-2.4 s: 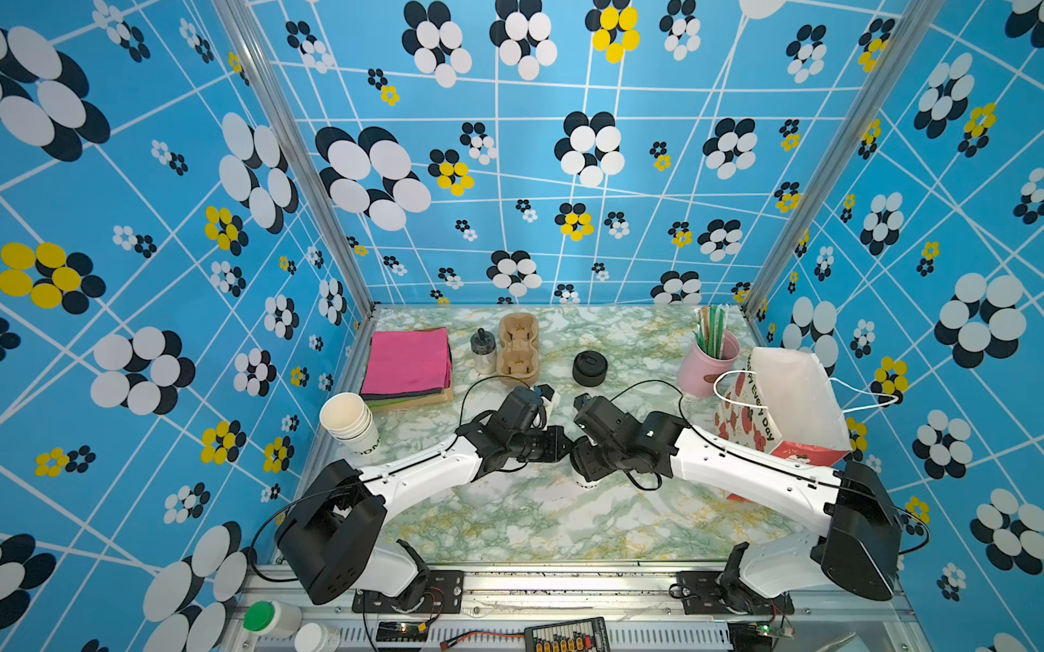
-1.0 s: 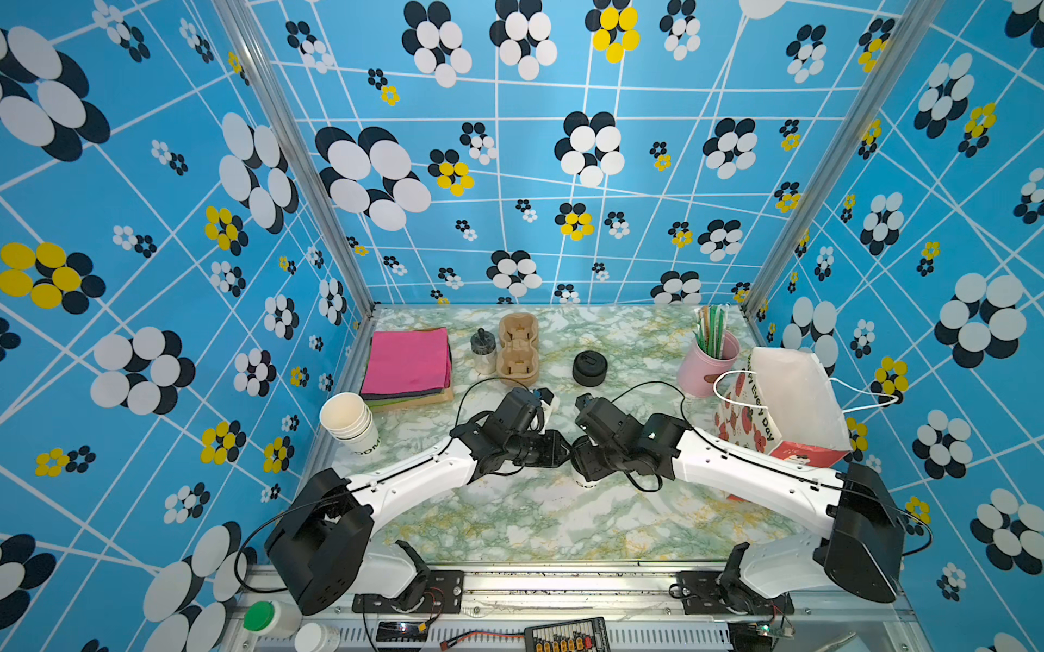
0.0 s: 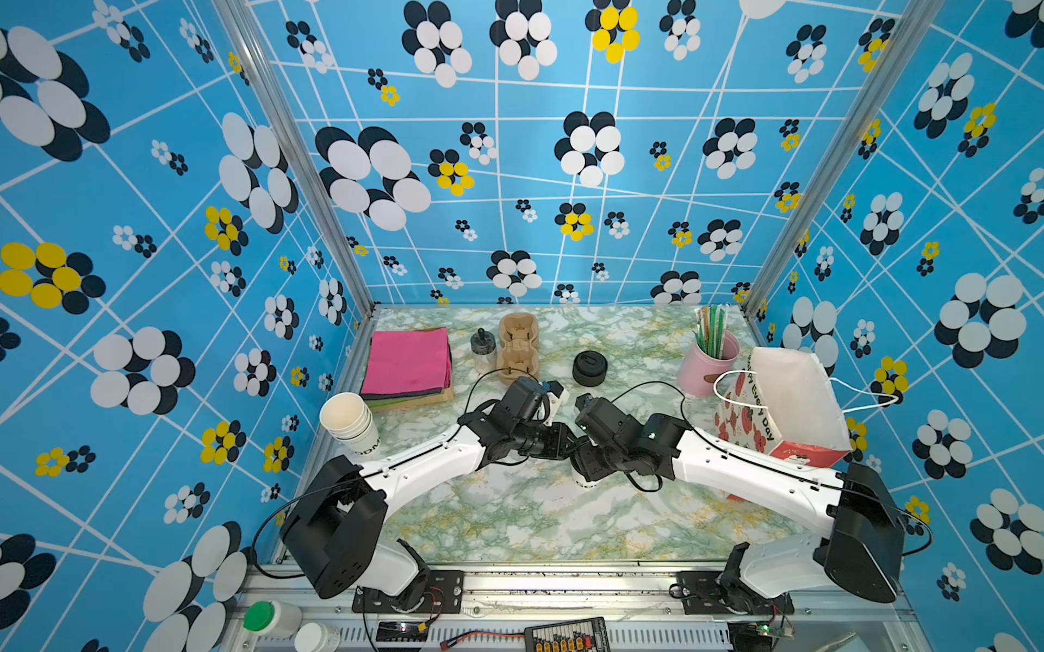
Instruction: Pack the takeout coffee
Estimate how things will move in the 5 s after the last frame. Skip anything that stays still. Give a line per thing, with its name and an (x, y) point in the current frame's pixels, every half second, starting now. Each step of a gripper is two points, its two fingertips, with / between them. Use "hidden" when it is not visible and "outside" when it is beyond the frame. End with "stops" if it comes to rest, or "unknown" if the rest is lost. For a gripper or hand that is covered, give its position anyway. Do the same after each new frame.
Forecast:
robot's left gripper: (573, 448)/(582, 449) (570, 450)/(579, 452) (573, 450)/(581, 452) (574, 450)/(582, 452) (574, 451)/(582, 453) (574, 451)/(582, 453) (571, 455)/(579, 457) (555, 470)/(564, 473) (545, 450)/(568, 454) (556, 450)/(578, 453) (561, 454)/(585, 455)

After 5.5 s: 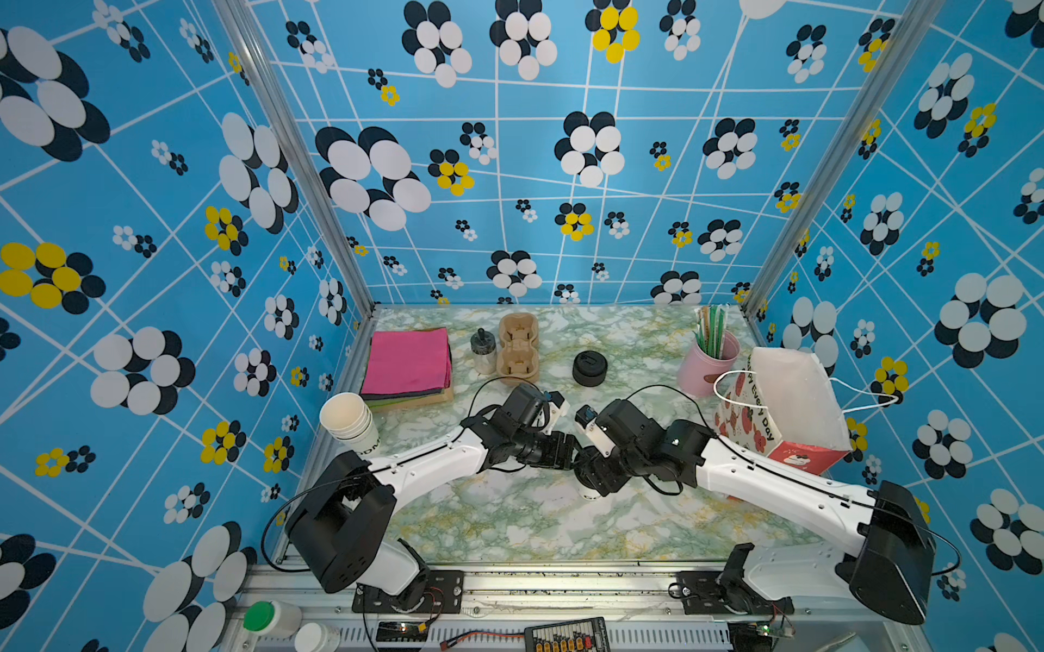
white paper cup with black lid: (594, 474) (594, 476) (594, 478) (594, 478) (594, 478) (594, 478) (594, 478) (594, 478) (594, 478) (598, 467) (610, 430)
robot's left gripper: (565, 459)/(588, 461) (564, 458)/(589, 463) (563, 458)/(589, 465) (565, 455)/(593, 462) (548, 434)/(580, 443) (520, 429)/(557, 441) (519, 434)/(555, 447) stops
robot's right gripper: (583, 477)/(606, 455) (584, 474)/(610, 450) (593, 466)/(624, 439) (602, 465)/(636, 441) (604, 462)/(642, 439) (590, 464)/(631, 446) (582, 469)/(621, 457) (580, 473)/(615, 461) (580, 473)/(612, 463) (583, 470)/(613, 459) (596, 419)/(625, 413)

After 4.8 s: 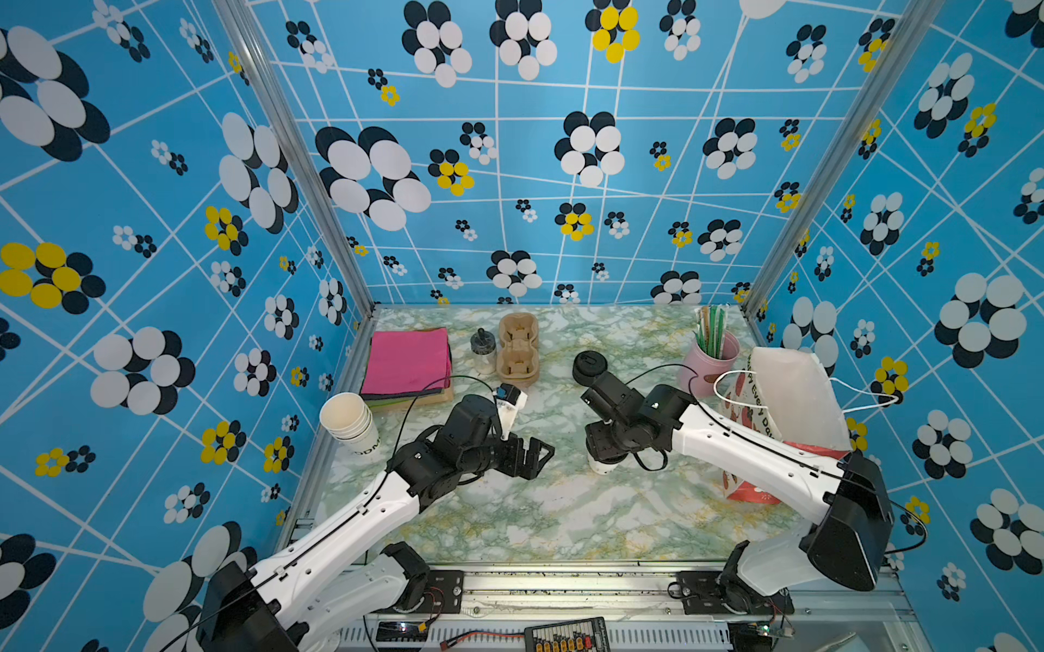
white paper cup with black lid: (605, 450) (617, 399) (619, 395) stops
red and white paper bag: (780, 424) (780, 424) (780, 424) (780, 424) (780, 424) (780, 424) (780, 424) (781, 427) (784, 432) (776, 393) (743, 351)
robot's left gripper: (517, 438)/(553, 451) (514, 440)/(550, 452) (513, 440)/(549, 452) (512, 440)/(548, 452) (509, 441)/(545, 453) (497, 435)/(535, 445) stops
robot's right gripper: (593, 444)/(623, 436) (605, 391)/(634, 387) (607, 376)/(636, 373) (606, 377)/(638, 373) (603, 371)/(640, 367) (618, 346)/(660, 342) (721, 330)/(772, 336) (747, 377)/(786, 386) (751, 392)/(764, 395) (762, 379)/(764, 379) (732, 309)/(733, 309)

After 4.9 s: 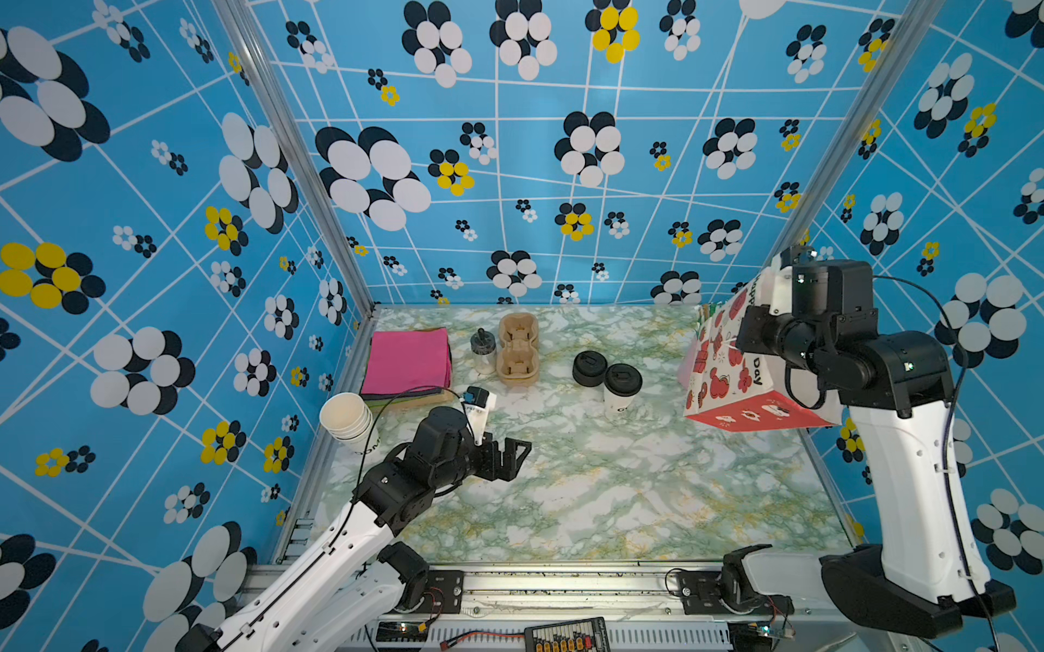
red and white paper bag: (767, 352) (649, 349) (559, 414) (536, 440) (535, 440) (535, 438) (531, 434) (524, 429) (511, 427) (488, 430) (475, 432)
robot's left gripper: (493, 436)/(530, 446) (488, 436)/(526, 445) (454, 435)/(495, 441) (423, 438)/(468, 438) (420, 428)/(467, 429) (442, 398)/(489, 405) (466, 372)/(500, 377) (482, 382)/(490, 384) (440, 403)/(441, 403) (414, 417)/(415, 417) (413, 421)/(415, 421)
robot's right gripper: (750, 319)/(751, 319) (635, 316)/(636, 315) (536, 382)/(537, 382) (498, 430)/(505, 424) (480, 438)/(508, 412) (523, 391)/(559, 359) (600, 336)/(641, 323) (589, 327)/(624, 325) (565, 332)/(592, 333) (533, 343)/(556, 344) (524, 358)/(539, 358)

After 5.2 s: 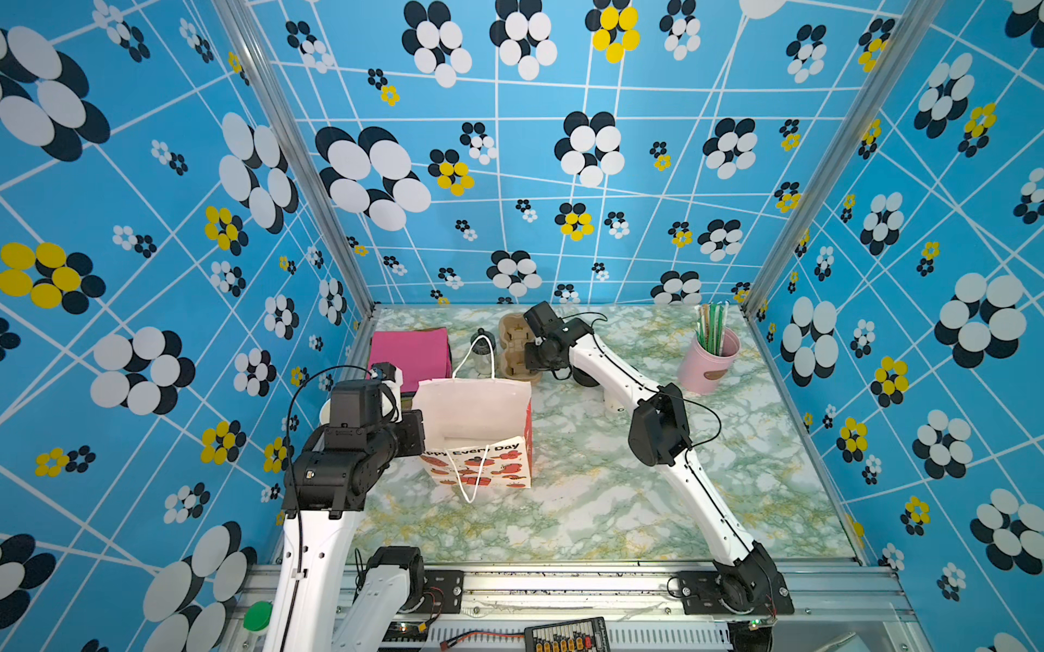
red and white paper bag: (475, 432) (477, 432) (479, 432) (479, 432) (480, 432) (481, 432) (482, 432) (484, 432) (486, 432) (498, 431) (506, 432)
brown cardboard cup carrier: (517, 347) (535, 354) (542, 357) (546, 358) (548, 359) (548, 360) (548, 360) (549, 350) (553, 323) (565, 300) (576, 293)
brown cardboard cup carrier: (517, 352) (535, 359) (542, 361) stops
robot's left gripper: (414, 422)/(415, 421) (417, 420)/(418, 420) (417, 420)/(418, 420) (418, 419)/(420, 419) (420, 420)/(422, 419) (422, 421)/(423, 421) (422, 421)/(424, 421) (423, 422)/(424, 421) (426, 420)/(428, 420) (440, 418)/(441, 418) (452, 415)/(453, 415)
robot's right gripper: (531, 363)/(542, 363) (550, 369)/(557, 368) (561, 373)/(573, 369) (560, 363)/(582, 356) (546, 340)/(564, 336) (540, 354)/(553, 351) (541, 353)/(548, 351) (542, 351)/(547, 350) (545, 320)/(551, 319) (564, 289)/(569, 287) (558, 306)/(564, 303)

